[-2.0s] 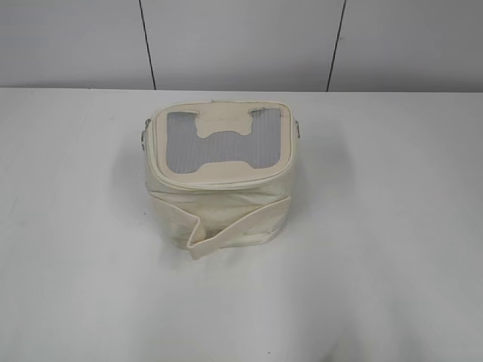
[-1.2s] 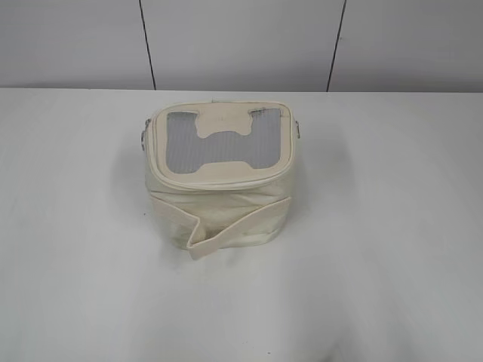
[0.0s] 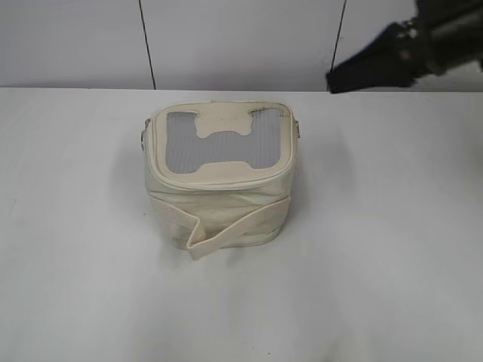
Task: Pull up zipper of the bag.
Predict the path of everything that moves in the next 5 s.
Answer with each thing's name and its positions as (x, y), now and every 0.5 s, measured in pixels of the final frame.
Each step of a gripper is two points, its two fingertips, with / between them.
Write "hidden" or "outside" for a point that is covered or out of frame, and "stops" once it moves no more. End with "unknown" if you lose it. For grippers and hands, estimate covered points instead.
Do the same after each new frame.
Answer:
metal ring zipper pull: (145, 134) (145, 134) (145, 134) (137, 130) (137, 130) (137, 130) (137, 130) (136, 129) (128, 129) (137, 134) (135, 130)
robot's left gripper: outside outside outside outside (91, 95)/(104, 107) (108, 119)/(117, 143) (137, 121)/(142, 147) (149, 142)/(150, 144) (130, 148)/(130, 149) (124, 168)/(124, 169) (119, 147)/(125, 163)
robot's right gripper: (323, 76)/(337, 71) (196, 76)/(208, 70) (177, 112)/(185, 107) (182, 112)/(183, 111) stops

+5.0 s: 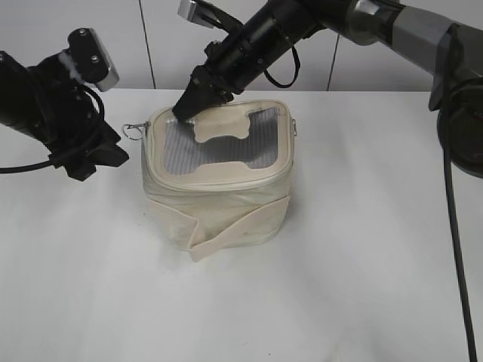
metal ring zipper pull: (135, 130) (135, 130) (135, 130) (135, 130) (135, 130) (135, 130) (135, 130) (135, 130) (132, 129) (129, 142) (144, 177)
robot's left gripper: (119, 147)/(125, 163) (104, 112)/(118, 145) (103, 146)/(114, 162) (96, 110)/(106, 134) (122, 118)/(132, 146) (127, 128)/(135, 152) (130, 125)/(138, 147) (141, 140)/(143, 144) (135, 138)/(135, 138) (128, 162)/(129, 163) (139, 199)/(139, 200)

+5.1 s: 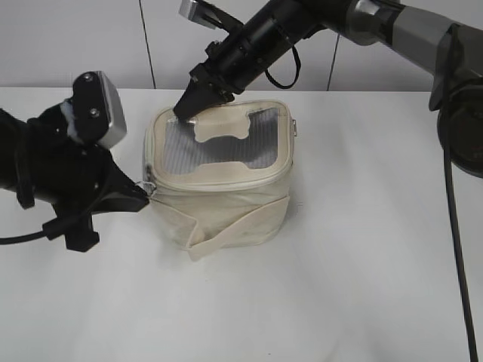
metal ring zipper pull: (147, 184) (203, 203) (234, 209) (236, 210) stops
robot's left gripper: (146, 210)/(146, 211) (232, 224)/(232, 225) (226, 224)/(237, 247) (169, 99)/(183, 110) (235, 64)/(245, 69) (232, 92)/(241, 102) (237, 109)/(245, 118) (240, 118)/(241, 119) stops
robot's right gripper: (180, 112)/(182, 111) (180, 111)/(182, 111) (197, 92)/(215, 95) (306, 50)/(318, 58) (337, 112)/(353, 110) (329, 132)/(345, 129) (325, 131)/(340, 127) (296, 152)/(312, 138) (286, 160)/(302, 146) (279, 149)/(288, 141) (279, 147)/(280, 147)

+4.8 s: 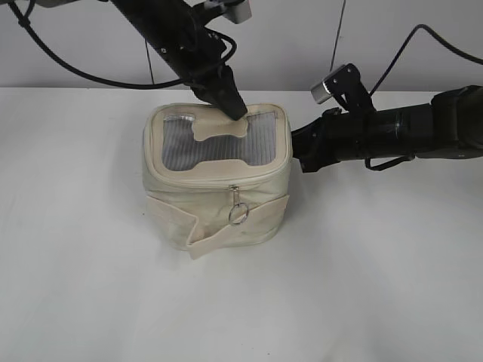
metal ring zipper pull: (239, 207) (239, 207) (239, 207) (239, 209) (239, 210) (234, 212) (229, 214) stops
metal ring zipper pull: hidden hidden hidden hidden (310, 149) (281, 175) (252, 202) (239, 213) stops
robot's left gripper: (240, 118)/(241, 119) (240, 118)/(241, 119) (240, 117)/(241, 119) (240, 117)/(241, 119) (242, 118)/(243, 119) (242, 118)/(243, 119) (245, 120)/(248, 122) (224, 41)/(235, 42) (54, 67)/(71, 70) outside outside
robot's right gripper: (278, 147)/(279, 147) (278, 158)/(289, 151) (277, 158)/(292, 149) (279, 151)/(280, 150) (312, 167)/(312, 167) (280, 216)/(280, 216) (216, 243)/(221, 240) (311, 220)/(343, 219) outside outside outside

